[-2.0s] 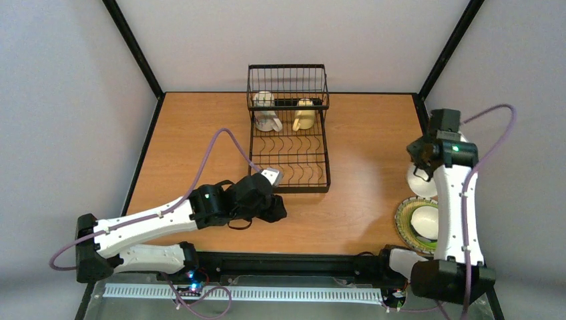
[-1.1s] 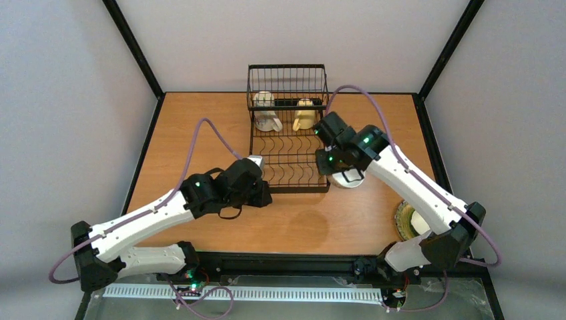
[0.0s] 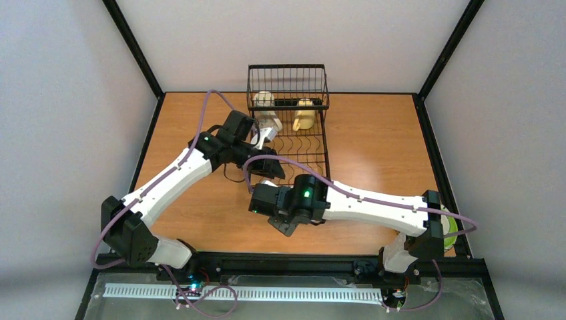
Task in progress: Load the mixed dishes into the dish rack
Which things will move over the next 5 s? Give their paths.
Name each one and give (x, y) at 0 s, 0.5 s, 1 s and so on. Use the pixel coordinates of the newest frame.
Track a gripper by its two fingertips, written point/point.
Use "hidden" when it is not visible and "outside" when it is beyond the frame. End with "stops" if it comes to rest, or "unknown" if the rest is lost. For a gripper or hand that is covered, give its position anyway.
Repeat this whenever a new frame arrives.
left gripper: (283, 179)/(285, 174) (285, 181)/(287, 176) (278, 188)/(282, 182) (273, 191)/(279, 185) (272, 193)/(278, 187) (271, 194)/(277, 187) (269, 194)/(276, 188) (268, 194)/(274, 188) (266, 194)/(272, 188) (264, 193)/(269, 186) (262, 190)/(266, 183)
right gripper: (288, 208)/(294, 208) (278, 206)/(284, 206) (268, 204)/(274, 204) (263, 202)/(269, 202) (261, 201)/(267, 201) (260, 201)/(266, 201) (260, 200)/(266, 200) (260, 200)/(266, 200) (259, 198)/(266, 198) (260, 193)/(266, 194) (265, 183)/(270, 187)

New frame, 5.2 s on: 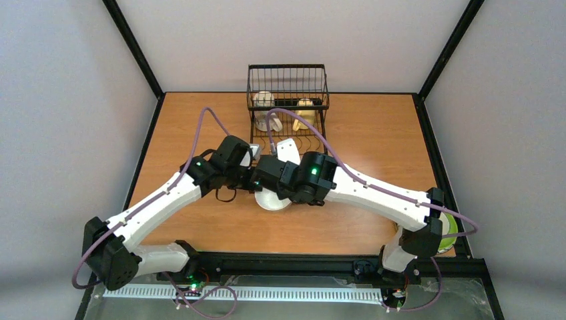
white bowl: (273, 194) (273, 190) (275, 191) (276, 193) (277, 194) (279, 196) (280, 197) (281, 199) (283, 200) stops
right gripper: (268, 179)/(272, 184) (270, 175)/(272, 180) (271, 176)/(274, 182) (272, 178)/(275, 183) (274, 179)/(276, 185) (275, 181)/(278, 186) (276, 182)/(279, 188) (278, 184)/(280, 189) (279, 185)/(282, 191) stops

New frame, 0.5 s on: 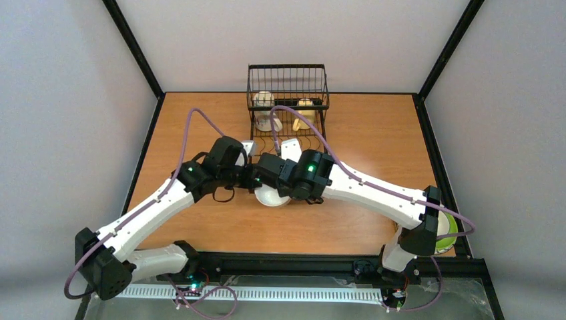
white bowl: (273, 190) (275, 191) (276, 193) (277, 194) (279, 196) (280, 197) (281, 199) (283, 200) (284, 202) stops
right gripper: (270, 175)/(272, 180) (271, 176)/(274, 182) (272, 178)/(275, 183) (274, 179)/(276, 185) (275, 181)/(278, 186) (276, 182)/(279, 188) (278, 184)/(280, 189) (279, 185)/(282, 191) (280, 187)/(283, 192) stops

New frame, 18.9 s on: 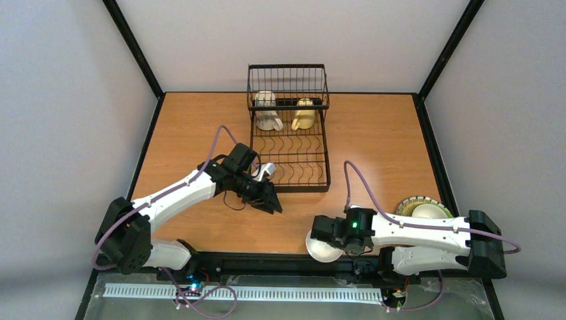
white bowl: (324, 245) (324, 244) (323, 234) (311, 197) (312, 175) (312, 154) (310, 136) (298, 138) (285, 139) stops
left gripper: (273, 214)/(282, 211) (273, 214)/(282, 212) (273, 215)/(282, 213) (289, 187)/(296, 184) (292, 171)/(297, 167) (295, 156)/(298, 150) (295, 143)/(296, 137) (285, 144)/(285, 137) (275, 145)/(274, 138) stops
right gripper: (319, 230)/(322, 236) (319, 232)/(322, 238) (315, 242)/(318, 236) (300, 210)/(304, 205) (299, 187)/(304, 182) (299, 164)/(304, 160) (297, 145)/(301, 141) (287, 138)/(291, 137) (277, 131)/(281, 134) (276, 128)/(279, 132) (276, 126)/(279, 131)

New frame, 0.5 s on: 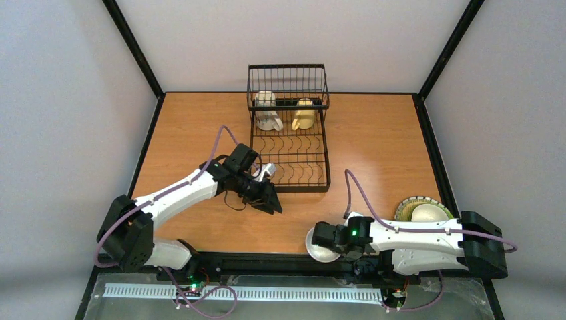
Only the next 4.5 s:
white bowl: (324, 244) (323, 234) (311, 197) (312, 175) (312, 154) (310, 136) (298, 138) (285, 139) stops
left gripper: (273, 214)/(282, 212) (273, 215)/(282, 213) (289, 187)/(296, 184) (292, 171)/(297, 167) (295, 156)/(298, 150) (295, 143)/(296, 137) (285, 144)/(285, 137) (275, 145)/(274, 138) stops
right gripper: (319, 232)/(322, 238) (315, 242)/(318, 236) (300, 210)/(304, 205) (299, 187)/(304, 182) (299, 164)/(304, 160) (297, 145)/(301, 141) (287, 138)/(291, 137) (277, 131)/(281, 134) (276, 128)/(279, 132) (276, 126)/(279, 131)

